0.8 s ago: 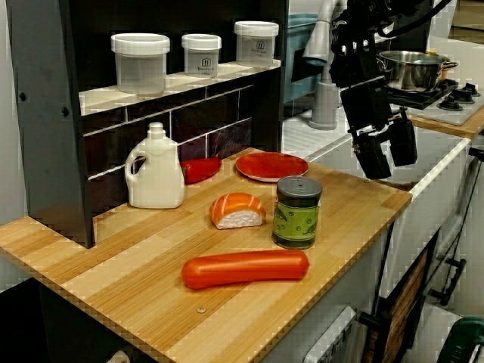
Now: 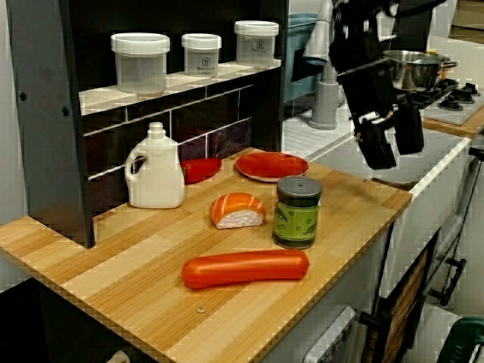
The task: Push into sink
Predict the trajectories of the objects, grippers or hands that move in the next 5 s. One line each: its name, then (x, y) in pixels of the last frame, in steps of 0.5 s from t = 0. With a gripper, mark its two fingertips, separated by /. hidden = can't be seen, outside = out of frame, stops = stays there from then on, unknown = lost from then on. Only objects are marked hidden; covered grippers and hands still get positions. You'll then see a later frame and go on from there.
black robot gripper: (383, 166)/(411, 151) (346, 172)/(377, 157) (310, 177)/(343, 164) (273, 183)/(309, 170) (247, 164)/(296, 157) (241, 187)/(290, 182) (235, 210)/(284, 208) (233, 229)/(278, 228) (247, 234)/(274, 232) (261, 239)/(272, 237) (279, 240)/(289, 237)

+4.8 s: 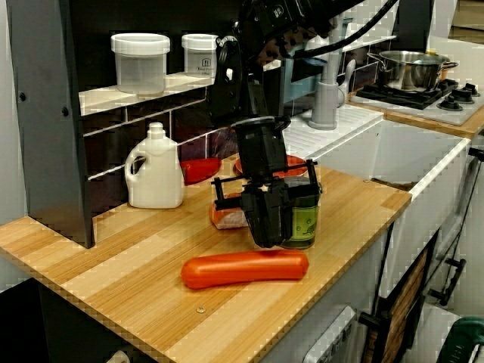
green-labelled can: (297, 213) (305, 204) (313, 196) (322, 188) (332, 180) (336, 176) (337, 176) (338, 176) hidden hidden hidden
black robot gripper: (270, 245)/(280, 242) (294, 233)/(303, 230) (317, 221)/(327, 218) (337, 207)/(347, 204) (355, 191)/(364, 188) (355, 192)/(364, 188) (343, 203)/(352, 200) (339, 210)/(348, 207) (368, 198)/(377, 195) (398, 186)/(407, 182) (397, 187)/(419, 177)

